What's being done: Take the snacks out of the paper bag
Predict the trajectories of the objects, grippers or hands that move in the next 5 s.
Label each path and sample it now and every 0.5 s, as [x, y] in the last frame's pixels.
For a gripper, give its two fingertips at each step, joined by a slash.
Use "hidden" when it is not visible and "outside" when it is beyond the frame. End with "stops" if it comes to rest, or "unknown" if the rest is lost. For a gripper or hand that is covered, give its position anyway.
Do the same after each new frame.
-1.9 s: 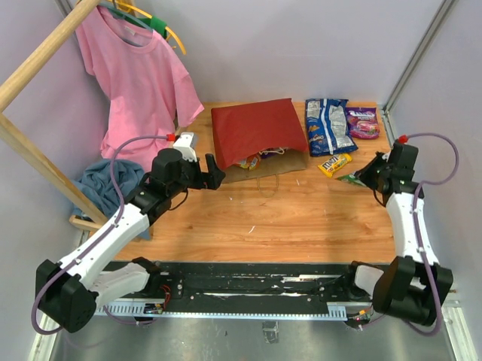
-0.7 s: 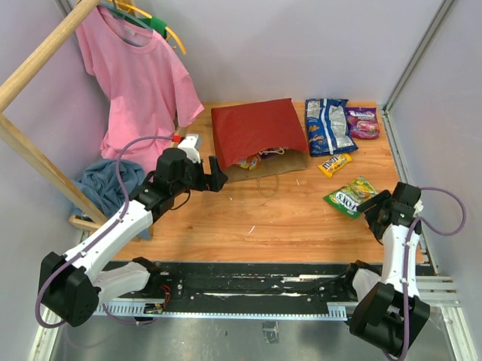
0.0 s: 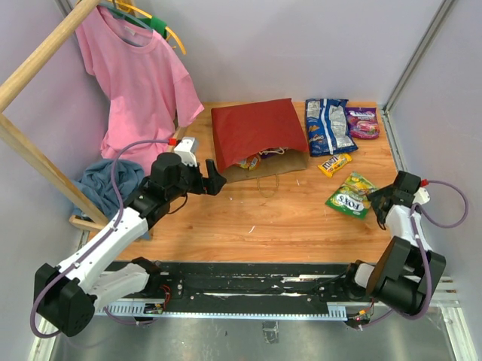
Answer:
green Fox's candy bag: [352, 196] [354, 187] [369, 175] [371, 161] [369, 155] stops
robot's left gripper: [203, 175]/[225, 179] [202, 175]/[225, 179] [202, 176]/[225, 179] [202, 177]/[225, 180] [203, 177]/[226, 179] [202, 176]/[226, 179] [204, 175]/[227, 177] [208, 177]/[230, 179] [209, 181]/[230, 182] [206, 183]/[227, 184] [203, 186]/[225, 189]
robot's right gripper: [371, 200]/[378, 212] [372, 194]/[372, 194] [386, 176]/[386, 177] [388, 160]/[389, 160] [383, 151]/[383, 152] [380, 131]/[394, 150] [352, 115]/[375, 130] [296, 172]/[320, 177] [268, 183]/[288, 189] [250, 173]/[263, 184] [251, 164]/[260, 175]

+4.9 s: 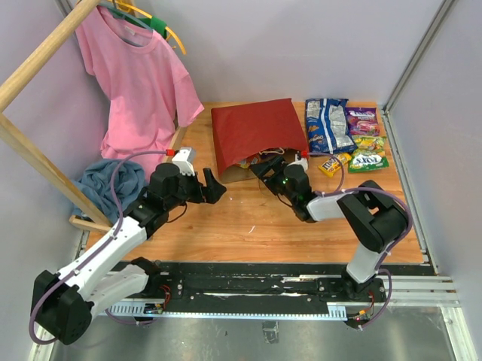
orange snack bag: [247, 158] [247, 158] [247, 158] [246, 157] [245, 157] [244, 158] [260, 188] [266, 200] [267, 202] stops
robot's left gripper: [204, 185]/[225, 187] [202, 186]/[224, 189] [209, 197]/[228, 198] [209, 196]/[228, 198] [208, 196]/[227, 198] [206, 196]/[226, 198] [204, 192]/[225, 194] [233, 203]/[252, 206] [268, 199]/[272, 200] [266, 209]/[270, 210] [262, 210]/[265, 210]
robot's right gripper: [251, 166]/[261, 177] [250, 165]/[258, 173] [252, 169]/[259, 176] [249, 164]/[255, 170] [251, 165]/[252, 165] [254, 162]/[254, 163] [272, 187]/[272, 187] [293, 218]/[307, 218] [300, 214]/[305, 215] [290, 211]/[298, 215] [282, 203]/[288, 207]

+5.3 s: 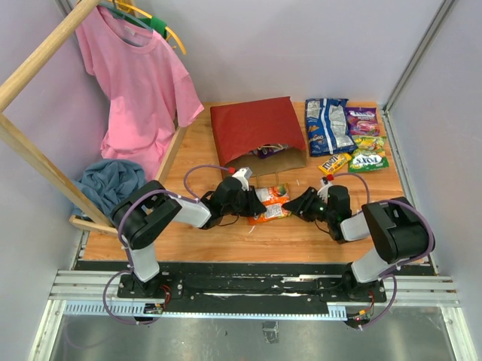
robot's right gripper: [283, 205]/[287, 208] [289, 209]/[293, 213] [288, 211]/[289, 212] [288, 205]/[288, 206] [288, 196]/[297, 203] [298, 190]/[318, 196] [294, 210]/[313, 218] [292, 216]/[304, 223] [286, 211]/[293, 219] [281, 214]/[283, 217] [282, 214]/[282, 215]

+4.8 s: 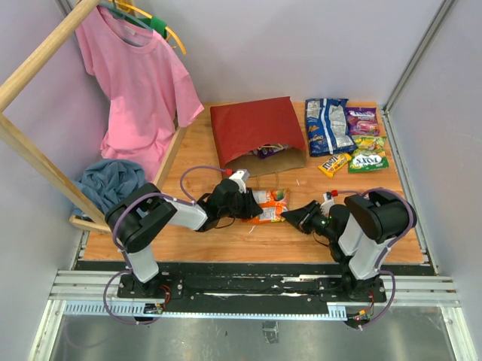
orange snack bag: [267, 206] [269, 209] [282, 211] [287, 220] [287, 220] [286, 220] [284, 220] [283, 219] [284, 219] [287, 218] [288, 216]
robot's left gripper: [257, 211]/[261, 212] [257, 212]/[261, 212] [257, 213]/[261, 214] [250, 213]/[261, 215] [254, 225]/[266, 227] [263, 228]/[268, 229] [258, 227]/[258, 227] [245, 216]/[245, 216] [270, 219]/[272, 219] [276, 221]/[276, 221] [274, 221]/[274, 221]
robot's right gripper: [282, 213]/[283, 215] [281, 216]/[281, 217] [305, 208]/[306, 208] [308, 228]/[309, 228] [308, 228]/[309, 228] [308, 226]/[309, 226] [306, 225]/[307, 226] [303, 222]/[311, 225] [300, 228]/[310, 234] [302, 228]/[308, 232] [313, 226]/[314, 227]

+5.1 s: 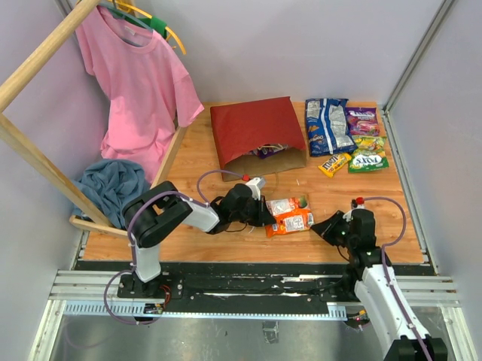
orange snack bag: [288, 216] [289, 214] [288, 213] [288, 213] [294, 212] [305, 211] [312, 210] [318, 208] [333, 205] [349, 201] [359, 199]
robot's left gripper: [274, 221]/[274, 221] [274, 221]/[274, 221] [275, 221]/[275, 221] [275, 221]/[275, 221] [275, 220]/[275, 220] [273, 220]/[274, 220] [272, 219]/[272, 219] [257, 218]/[257, 218] [244, 220]/[244, 220] [244, 220]/[244, 220] [240, 218]/[240, 218]
robot's right gripper: [313, 227]/[314, 228] [312, 224]/[316, 228] [312, 220]/[314, 222] [313, 219]/[314, 219] [324, 219]/[325, 220] [335, 218]/[335, 218] [349, 212]/[357, 222] [315, 184]/[338, 192] [306, 202]/[331, 205] [338, 192]/[361, 206] [352, 187]/[373, 204]

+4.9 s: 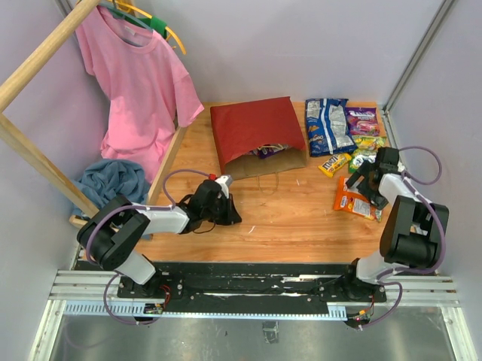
orange snack bag: [359, 199] [360, 199] [360, 199] [362, 196] [361, 194] [362, 190] [364, 188] stops
robot's left gripper: [240, 219]/[240, 219] [240, 217]/[241, 217] [241, 216]/[241, 216] [237, 213]/[238, 214] [235, 211]/[238, 211] [235, 208]/[239, 208] [237, 202]/[240, 203] [237, 199]/[242, 199] [222, 188]/[227, 188] [214, 199]/[219, 199] [215, 202]/[219, 202]
robot's right gripper: [351, 188]/[371, 204] [357, 185]/[377, 203] [354, 187]/[376, 204] [352, 198]/[371, 217] [353, 193]/[371, 212] [356, 190]/[372, 210] [367, 185]/[375, 208] [339, 168]/[357, 185] [274, 186]/[291, 199] [253, 164]/[259, 180] [250, 154]/[252, 162]

